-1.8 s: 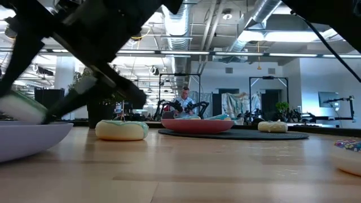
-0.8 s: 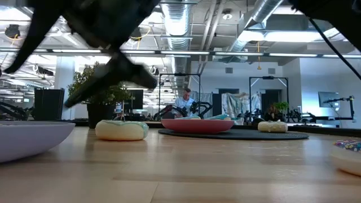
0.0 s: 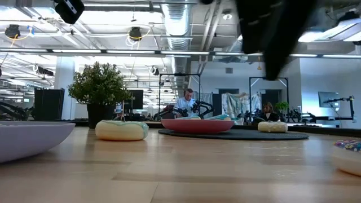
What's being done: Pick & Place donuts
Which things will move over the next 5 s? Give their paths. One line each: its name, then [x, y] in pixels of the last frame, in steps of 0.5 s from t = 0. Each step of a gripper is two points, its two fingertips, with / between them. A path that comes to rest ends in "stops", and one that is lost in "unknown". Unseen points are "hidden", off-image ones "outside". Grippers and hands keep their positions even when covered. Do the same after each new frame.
donut with colorful sprinkles: [352, 157] [352, 157] [352, 157] [351, 158] [349, 159] [292, 134] [199, 91] [105, 47] [63, 2] hidden [18, 70]
robot's right gripper: [276, 56]/[286, 77] outside outside outside [354, 150]/outside outside [342, 148]/[356, 148] [107, 33]/[132, 61] outside/[90, 8] outside [28, 54]/[71, 86]

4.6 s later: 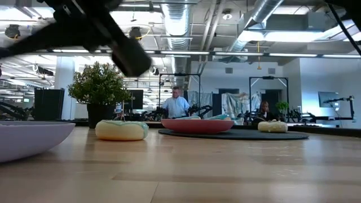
robot's left gripper: outside outside outside outside outside [91, 3]/outside [117, 37]/[121, 29] [133, 55]/[141, 51] [133, 59]/[140, 58] [133, 58]/[144, 54] [128, 84]/[144, 79]
robot's right gripper: outside/[23, 58] [28, 54]/[72, 87] [17, 45]/[71, 87] [16, 45]/[74, 89] [44, 8]/[91, 56] [163, 40]/[165, 42] [282, 76]/[282, 76] [309, 74]/[309, 74] [299, 49]/[299, 50] [306, 39]/[306, 39] [306, 37]/[306, 37]

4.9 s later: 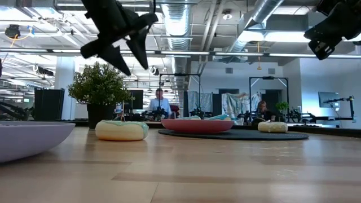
donut with light blue icing: [122, 130] [122, 130] [122, 130] [122, 130] [120, 130] [138, 117] [190, 83] [193, 106] [188, 112] [188, 113] [189, 116]
robot's left gripper: [132, 75]/[147, 69] [115, 107]/[133, 103] [115, 118]/[132, 116] [111, 119]/[127, 117] [105, 133]/[121, 134] [104, 135]/[116, 135] [177, 93]/[188, 87] [185, 109]/[195, 107] [178, 113]/[187, 113] [177, 114]/[187, 113] [169, 114]/[187, 113]

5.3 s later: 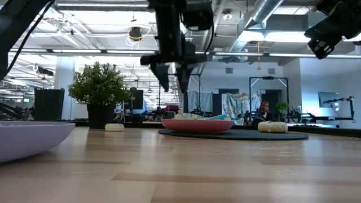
small white donut: [115, 127] [115, 127] [115, 127] [115, 127] [115, 127] [115, 127] [116, 127] [119, 127] [120, 127] [122, 120] [83, 87]
robot's left gripper: [167, 92]/[182, 94] [159, 90]/[160, 90] [133, 87]/[136, 86] [120, 108]/[140, 108] [106, 106]/[131, 109] [99, 121]/[125, 126] [104, 128]/[126, 133] [108, 129]/[123, 133] [108, 130]/[121, 133] [109, 122]/[122, 126] [66, 83]/[85, 86]

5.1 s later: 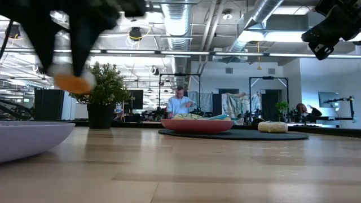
robot's left gripper: [46, 76]/[71, 78] outside outside outside outside outside [41, 68]/[73, 50] [35, 67]/[65, 76] [21, 82]/[50, 84] [23, 107]/[51, 107] [24, 116]/[52, 120]
robot's right gripper: [303, 40]/[303, 40] [303, 40]/[303, 40] [303, 40]/[303, 40] [301, 41]/[301, 41] [300, 41]/[300, 41] [300, 41]/[300, 41] [300, 41]/[300, 41] [300, 41]/[300, 41] [298, 42]/[298, 42] stops

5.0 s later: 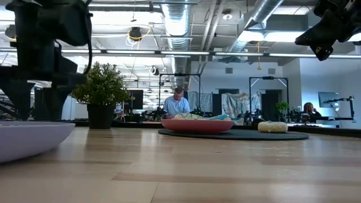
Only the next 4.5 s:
small white donut: hidden hidden hidden [49, 120] [39, 69] hidden hidden hidden hidden hidden
robot's left gripper: [24, 116]/[52, 120] [19, 128]/[46, 134] [21, 129]/[44, 135] [36, 122]/[57, 125] [26, 80]/[59, 74] outside outside outside outside outside

